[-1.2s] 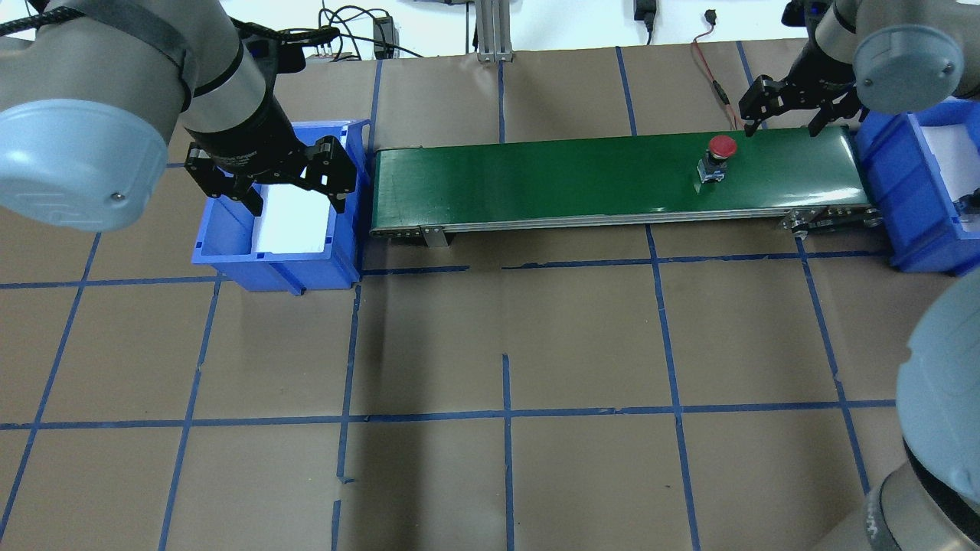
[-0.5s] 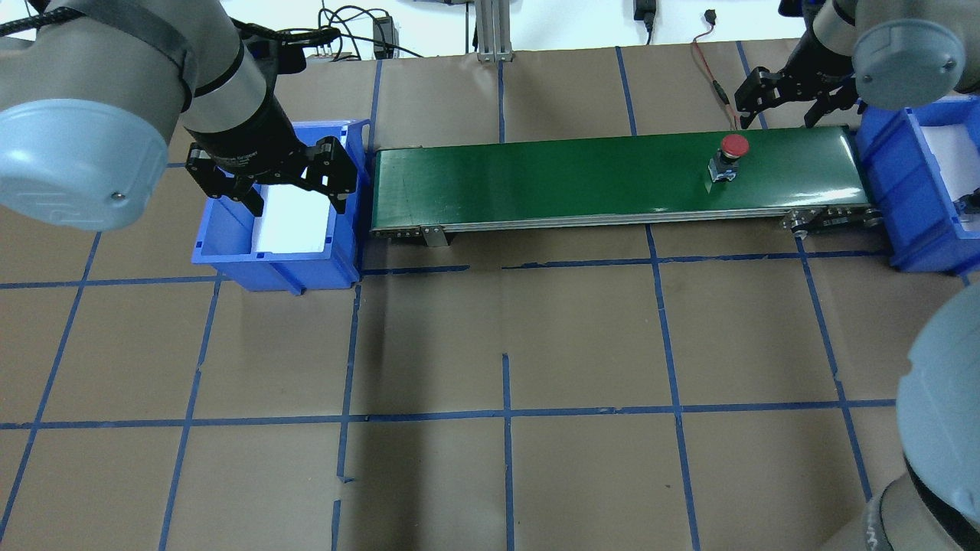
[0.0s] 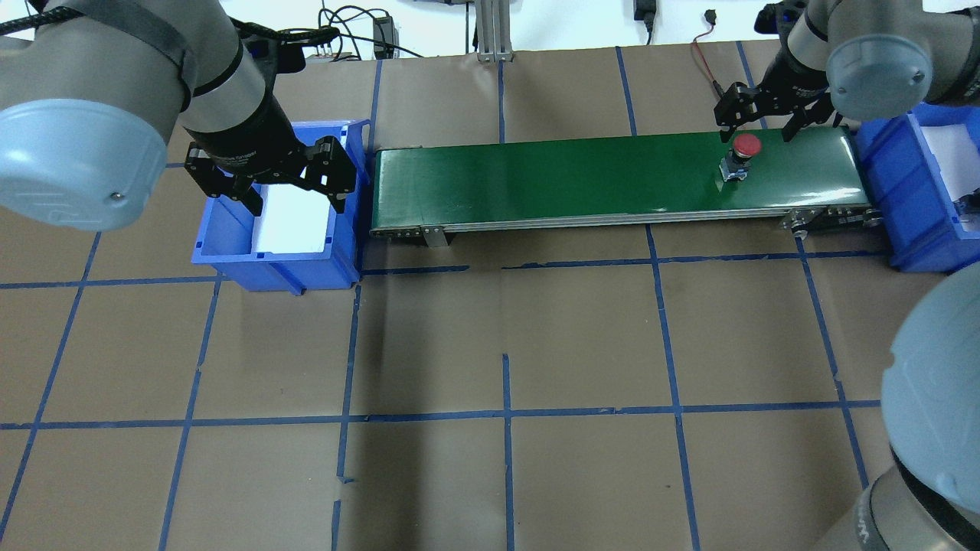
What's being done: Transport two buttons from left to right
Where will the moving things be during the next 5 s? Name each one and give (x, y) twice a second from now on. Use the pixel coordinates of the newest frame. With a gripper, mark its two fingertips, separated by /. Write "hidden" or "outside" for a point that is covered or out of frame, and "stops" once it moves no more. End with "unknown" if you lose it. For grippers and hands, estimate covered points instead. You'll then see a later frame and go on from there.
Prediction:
red-capped push button: (738, 159) (746, 158) (755, 157) (767, 146) (833, 129) (947, 119) (971, 131) (969, 142) (965, 152) (961, 161) (961, 164)
robot's right gripper: (728, 136)/(786, 136) (724, 149)/(780, 149) (731, 150)/(776, 149) (748, 150)/(769, 148) (811, 124)/(834, 121) (959, 109)/outside outside (956, 145)/(977, 145) (948, 155)/(969, 156) (949, 157)/(971, 158) (954, 144)/outside

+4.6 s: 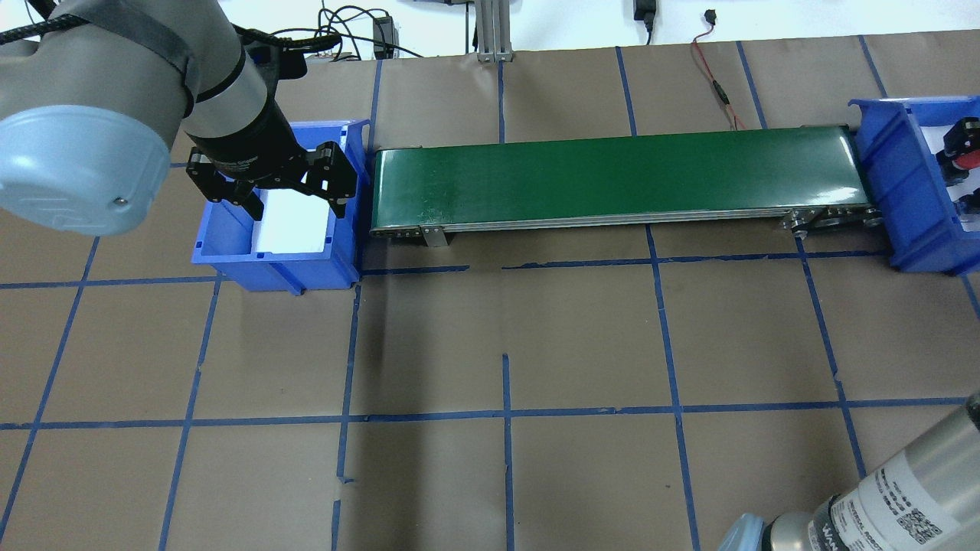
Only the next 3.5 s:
robot's right gripper: (948, 157)/(974, 157) (965, 135)/outside outside outside (842, 152)/(935, 144) (719, 159)/(803, 148) (700, 168)/(782, 157) (702, 167)/(784, 157)

